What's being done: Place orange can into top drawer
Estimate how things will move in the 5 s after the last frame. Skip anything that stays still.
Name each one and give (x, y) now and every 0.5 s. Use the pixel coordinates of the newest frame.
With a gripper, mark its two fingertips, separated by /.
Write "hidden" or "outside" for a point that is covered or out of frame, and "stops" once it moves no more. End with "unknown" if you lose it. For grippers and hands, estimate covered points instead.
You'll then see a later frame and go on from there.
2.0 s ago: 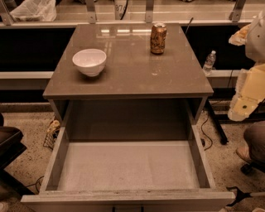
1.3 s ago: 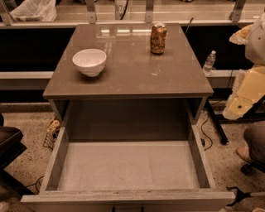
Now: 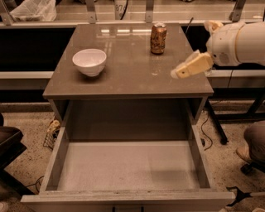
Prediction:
robot gripper: (173, 75)/(206, 25) (170, 67)/(207, 20) (165, 63)/(204, 20) (160, 58)/(199, 23) (154, 52)/(193, 27) (151, 48)/(188, 28) (146, 44)/(181, 28) (147, 40)/(173, 28) (148, 36)/(165, 29) (148, 36)/(164, 29) (147, 33)/(163, 26)

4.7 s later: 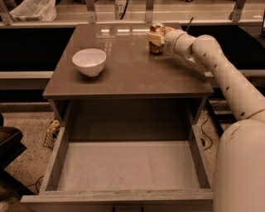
orange can: (157, 38) (155, 34) (163, 26) (175, 22) (190, 29) (197, 46) (195, 54) (189, 66) (171, 93) (152, 115) (141, 123)
robot gripper: (148, 36)/(164, 29) (146, 32)/(162, 25) (153, 24)/(169, 16) (164, 21)/(182, 10) (176, 29)/(198, 15) (184, 46)/(205, 32) (182, 55)/(203, 40) (177, 68)/(197, 51) (159, 97)/(178, 78) (141, 120)/(158, 99) (130, 128)/(146, 108)

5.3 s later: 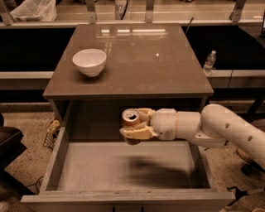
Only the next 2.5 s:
orange can: (132, 127) (116, 133) (106, 136) (99, 140) (96, 142) (96, 142)
robot gripper: (121, 132)/(136, 112) (105, 138)/(119, 118) (96, 142)/(109, 121) (90, 148)/(101, 126) (88, 150)/(98, 128) (87, 150)/(98, 128)

